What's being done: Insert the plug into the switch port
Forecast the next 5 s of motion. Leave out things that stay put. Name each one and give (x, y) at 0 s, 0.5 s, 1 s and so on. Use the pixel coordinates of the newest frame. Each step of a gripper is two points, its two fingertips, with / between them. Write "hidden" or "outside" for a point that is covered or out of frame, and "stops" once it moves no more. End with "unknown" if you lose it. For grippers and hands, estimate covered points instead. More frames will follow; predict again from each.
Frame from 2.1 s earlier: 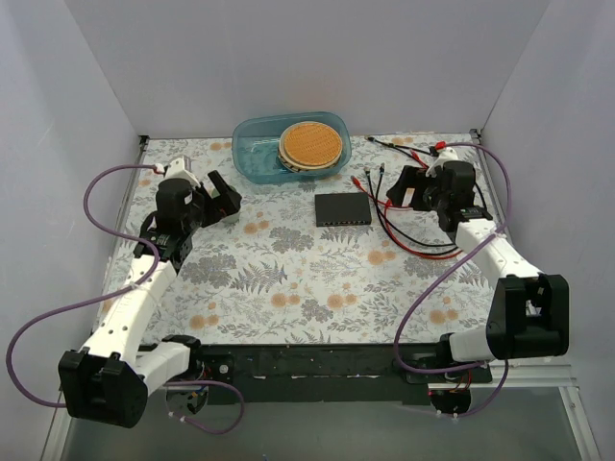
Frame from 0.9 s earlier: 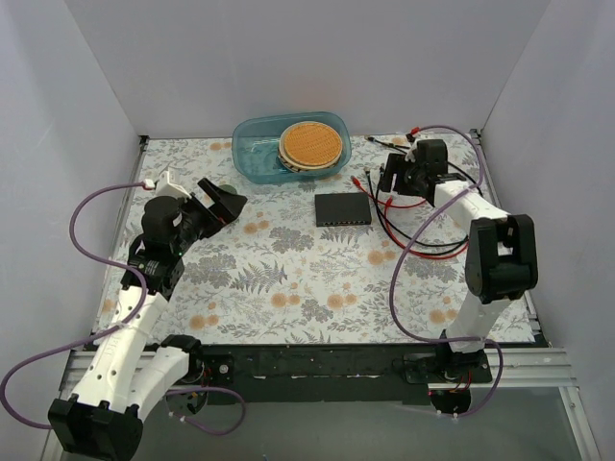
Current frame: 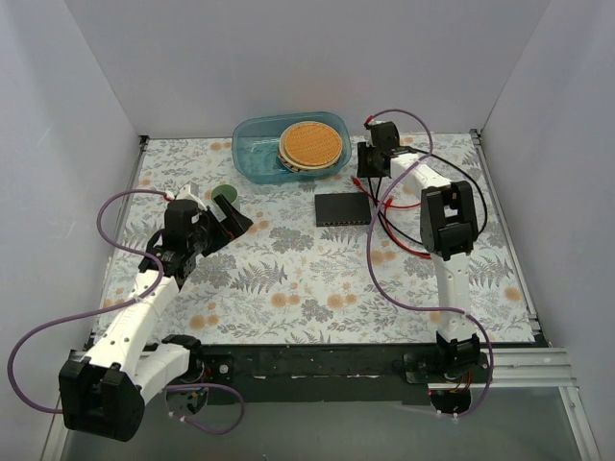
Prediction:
black ethernet cable: (429, 203) (429, 203) (429, 203) (429, 203) (429, 202) (430, 202) (424, 213) (420, 217) (420, 220) (419, 221) (412, 221)
robot's left gripper: (224, 237)/(250, 220) (224, 237)/(250, 220) (225, 239)/(251, 223) (227, 242)/(253, 225) (229, 243)/(254, 226) (232, 236)/(256, 221) (270, 223)/(290, 212) (315, 225)/(332, 219) (334, 215)/(337, 213) (337, 215)/(339, 214) (329, 217)/(331, 217)
robot's right gripper: (360, 174)/(369, 174) (365, 185)/(373, 184) (364, 171)/(374, 170) (368, 173)/(377, 172) (373, 181)/(376, 180) (376, 182)/(376, 182) (346, 231)/(346, 231) (346, 227)/(346, 227) (345, 234)/(345, 234) (336, 241)/(354, 227) (337, 231)/(340, 220)

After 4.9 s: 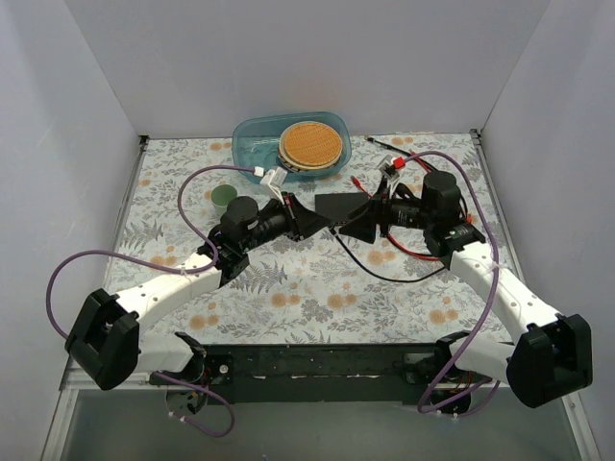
black network switch: (343, 209) (343, 209) (343, 209) (343, 209) (343, 209) (343, 209) (343, 209) (341, 210) (335, 212) (329, 214) (325, 217)
black ethernet cable: (412, 221) (412, 223) (412, 223) (412, 224) (419, 218) (424, 211) (424, 205) (423, 204) (419, 206) (416, 207) (415, 212)
robot's left gripper: (328, 218)/(330, 218) (331, 219)/(332, 220) (332, 219)/(334, 220) (333, 219)/(335, 221) (284, 202)/(311, 196) (289, 201)/(321, 194) (294, 209)/(325, 205) (301, 210)/(331, 208) (321, 216)/(348, 216) (309, 197)/(338, 199) (306, 202)/(334, 204)
robot's right gripper: (338, 229)/(346, 217) (337, 234)/(336, 227) (335, 235)/(335, 230) (335, 235)/(335, 235) (346, 206)/(346, 206) (378, 206)/(378, 206) (377, 191)/(377, 191) (369, 195)/(369, 195) (350, 196)/(350, 196) (359, 184)/(359, 184) (363, 219)/(363, 219)

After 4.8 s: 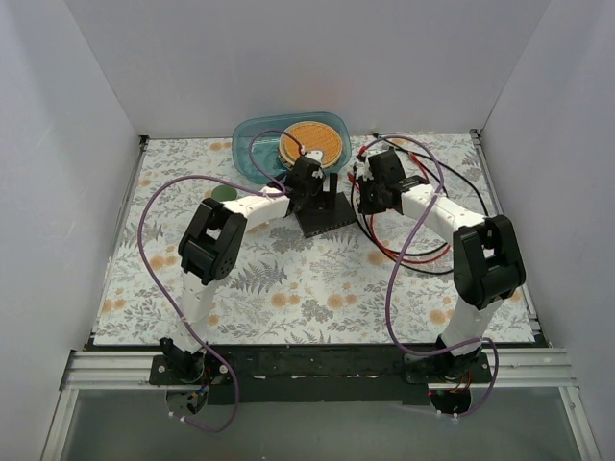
black network switch: (325, 215) (325, 222) (326, 226) stops
black ethernet cable: (414, 208) (415, 220) (416, 226) stops
robot's left gripper: (306, 201)/(335, 203) (306, 211)/(333, 214) (306, 222)/(333, 225) (303, 225)/(331, 228) (292, 226)/(318, 226) (294, 227)/(319, 227) (294, 225)/(319, 225) (305, 218)/(328, 220) (308, 222)/(328, 223) stops
robot's right gripper: (362, 210)/(362, 210) (357, 237)/(357, 237) (352, 257)/(352, 257) (349, 253)/(349, 253) (344, 257)/(344, 257) (340, 256)/(340, 256) stops

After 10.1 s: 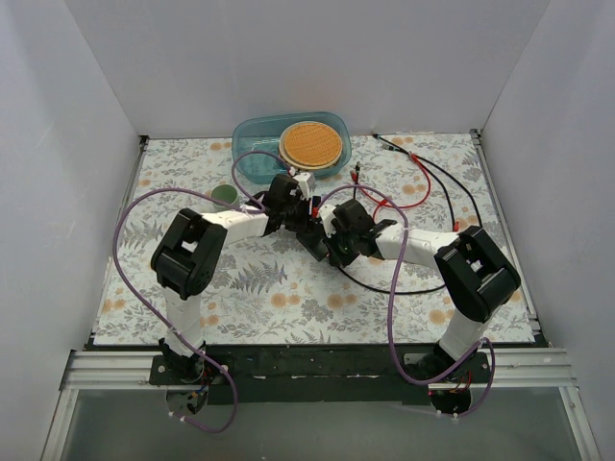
black network switch: (323, 234) (322, 238) (311, 239) stops
red ethernet cables: (409, 209) (409, 209) (409, 209) (409, 209) (409, 209) (409, 209) (409, 209) (409, 209) (409, 209) (416, 217) (412, 225)
robot's left gripper: (311, 230)/(327, 233) (306, 236)/(322, 237) (292, 250)/(312, 244) (280, 255)/(308, 245) (282, 241)/(310, 232) (282, 239)/(310, 229) (282, 236)/(310, 226) (280, 242)/(308, 233) (279, 245)/(307, 236) (280, 239)/(308, 230) (288, 223)/(314, 216)
robot's right gripper: (332, 259)/(332, 259) (333, 261)/(333, 261) (329, 253)/(335, 248) (322, 236)/(337, 225) (331, 234)/(339, 229) (334, 249)/(342, 245) (364, 165)/(382, 163) (355, 179)/(369, 178) (354, 181)/(361, 181) (365, 188)/(366, 188) (357, 194)/(361, 194)

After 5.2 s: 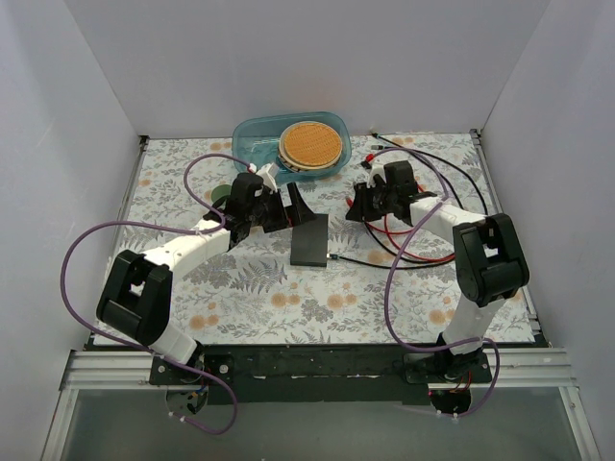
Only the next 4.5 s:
robot's left gripper: (291, 223)/(316, 216) (292, 225)/(317, 218) (293, 226)/(317, 220) (284, 225)/(308, 221) (293, 210)/(315, 210) (308, 209)/(321, 207) (319, 213)/(326, 212) (323, 210)/(325, 209) (318, 208)/(320, 207) (318, 208)/(320, 207)
robot's right gripper: (347, 216)/(351, 215) (352, 204)/(363, 202) (362, 201)/(362, 201) (353, 190)/(353, 190) (340, 230)/(340, 230) (338, 229)/(338, 229) (337, 229)/(337, 229) (335, 231)/(343, 223) (328, 227)/(338, 219) (325, 220)/(331, 216)

